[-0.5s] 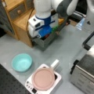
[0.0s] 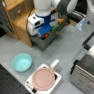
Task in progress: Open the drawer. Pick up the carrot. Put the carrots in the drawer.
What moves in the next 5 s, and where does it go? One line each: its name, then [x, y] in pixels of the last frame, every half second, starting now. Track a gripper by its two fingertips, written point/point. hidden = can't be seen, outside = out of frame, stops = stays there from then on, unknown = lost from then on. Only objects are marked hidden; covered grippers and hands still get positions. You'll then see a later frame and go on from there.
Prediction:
white robot gripper: [42, 36]/[51, 29] [45, 30]/[56, 25] [49, 25]/[60, 21] [52, 20]/[65, 19] [54, 22]/[67, 22] [55, 26]/[69, 27] [56, 30]/[70, 32] [57, 35]/[70, 38] [57, 39]/[69, 43] [56, 39]/[69, 43] [55, 38]/[68, 43]

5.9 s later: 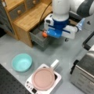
wide gray drawer with wooden knob: [48, 31] [47, 31] [46, 31] [45, 30] [44, 29] [43, 28] [43, 27] [42, 27] stops
orange toy carrot: [45, 34] [44, 34] [43, 33] [41, 32] [40, 31] [38, 30] [37, 29] [36, 28] stops
white robot gripper: [53, 37]/[66, 41] [52, 36]/[65, 40] [50, 35]/[63, 39] [49, 34]/[61, 38] [48, 32]/[60, 36] [46, 31]/[59, 35] [45, 30]/[58, 34] [44, 28]/[57, 32] [44, 27]/[57, 31] [48, 26]/[60, 30] [50, 25]/[63, 28]

